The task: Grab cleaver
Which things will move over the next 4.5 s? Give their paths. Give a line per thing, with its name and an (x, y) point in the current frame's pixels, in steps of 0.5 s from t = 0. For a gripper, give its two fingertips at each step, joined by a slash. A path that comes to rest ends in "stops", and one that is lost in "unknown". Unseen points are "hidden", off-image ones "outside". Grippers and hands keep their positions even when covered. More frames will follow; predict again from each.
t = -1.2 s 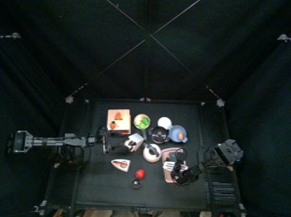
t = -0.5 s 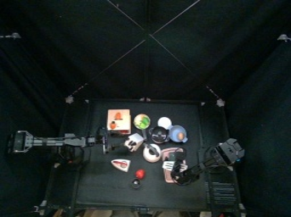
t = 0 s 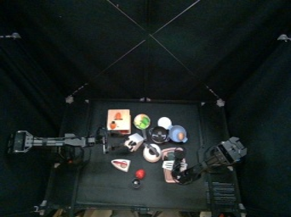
robot's left gripper: (122, 136)/(123, 146) (123, 135)/(124, 146) (124, 135)/(125, 145) (121, 127)/(123, 137) (115, 123)/(121, 132) (117, 133)/(124, 141) (120, 138)/(126, 146) (120, 137)/(127, 145) (122, 135)/(129, 142) (123, 136)/(129, 142)
robot's right gripper: (164, 156)/(173, 157) (161, 154)/(170, 151) (160, 144)/(168, 139) (154, 138)/(161, 132) (154, 133)/(161, 127) (151, 134)/(155, 130) (148, 133)/(149, 132) (144, 134)/(145, 134) stops

